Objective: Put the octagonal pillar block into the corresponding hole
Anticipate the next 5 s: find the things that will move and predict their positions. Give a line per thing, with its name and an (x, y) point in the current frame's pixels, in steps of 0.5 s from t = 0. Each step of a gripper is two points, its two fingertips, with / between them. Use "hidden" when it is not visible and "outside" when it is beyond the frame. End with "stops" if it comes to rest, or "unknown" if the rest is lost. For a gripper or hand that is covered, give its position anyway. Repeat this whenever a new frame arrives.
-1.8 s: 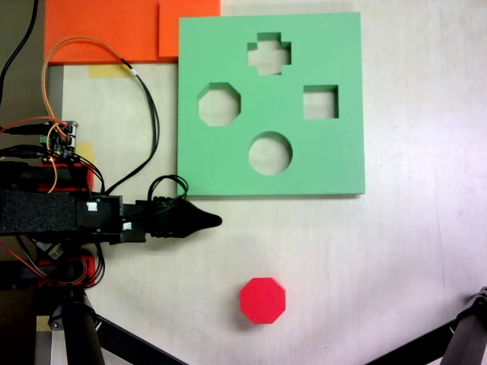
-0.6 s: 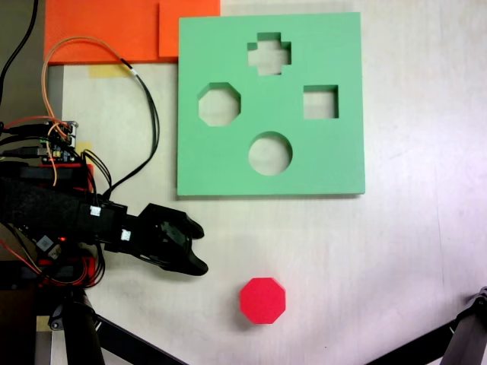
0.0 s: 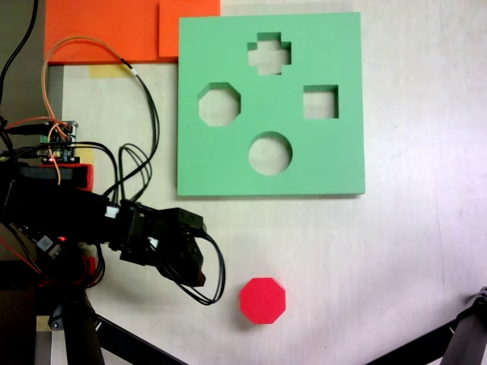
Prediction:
red octagonal pillar block: (263, 300) (263, 300) (263, 300) (263, 300) (263, 299) (261, 277) (246, 194) (226, 97) (220, 83) (216, 92) (214, 95)
gripper: (207, 278)/(199, 240) (248, 327)/(236, 263) (262, 338)/(250, 273) (267, 341)/(256, 279) (260, 327)/(253, 280) (263, 314)/(257, 269) (256, 221)/(245, 176) (239, 110)/(222, 69) (236, 102)/(218, 63) (233, 111)/(214, 74) (229, 117)/(207, 81)

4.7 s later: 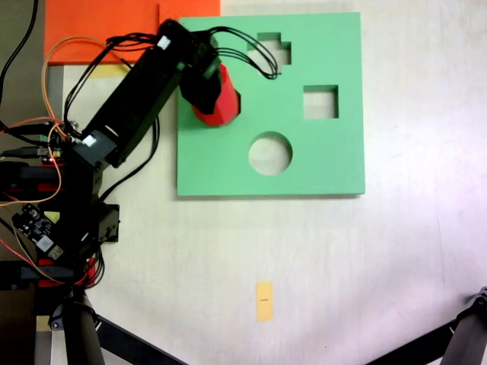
gripper: (229, 116)/(209, 80) (230, 117)/(207, 82) (227, 119)/(208, 83) (226, 115)/(207, 79) (228, 116)/(208, 81) (231, 115)/(209, 81) (233, 114)/(209, 81) (236, 111)/(208, 81) (224, 116)/(204, 81) (230, 105)/(209, 69) (230, 105)/(210, 69)

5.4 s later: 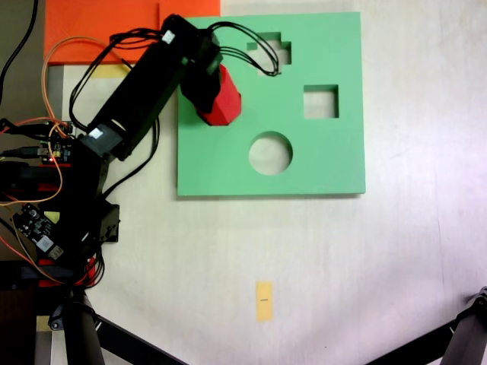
gripper: (226, 114)/(207, 78) (214, 135)/(196, 99) (211, 144)/(193, 108) (222, 139)/(206, 102) (218, 131)/(201, 94) (217, 128)/(198, 92) (222, 121)/(203, 86) (223, 118)/(203, 85) (231, 132)/(200, 79) (249, 120)/(193, 71) (218, 184)/(193, 162)

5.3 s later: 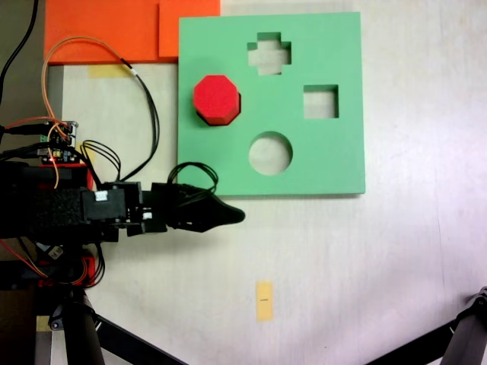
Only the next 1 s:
gripper: (250, 208)/(221, 200) (221, 207)/(199, 210) (221, 209)/(199, 211)

